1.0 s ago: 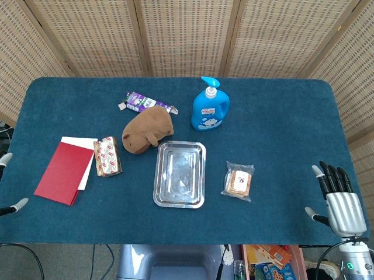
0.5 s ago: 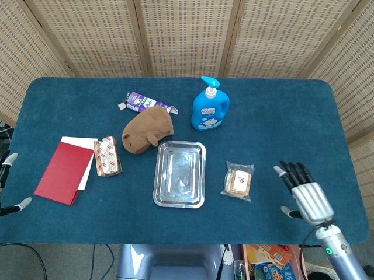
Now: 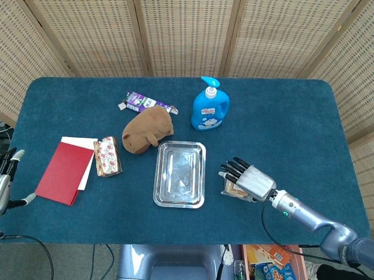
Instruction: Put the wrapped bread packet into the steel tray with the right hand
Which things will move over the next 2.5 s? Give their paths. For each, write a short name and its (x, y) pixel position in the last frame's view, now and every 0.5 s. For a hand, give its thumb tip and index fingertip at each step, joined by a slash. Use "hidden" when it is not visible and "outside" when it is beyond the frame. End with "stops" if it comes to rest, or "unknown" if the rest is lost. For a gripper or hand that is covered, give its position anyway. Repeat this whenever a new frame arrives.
wrapped bread packet: (238, 181) (240, 183) (211, 177) (174, 171) (171, 171) (171, 171)
right robot hand: (241, 197)/(220, 173) (237, 194)/(227, 187) (207, 187)/(199, 182) (167, 184)/(156, 181) (171, 178)/(154, 164) (185, 165)/(172, 149)

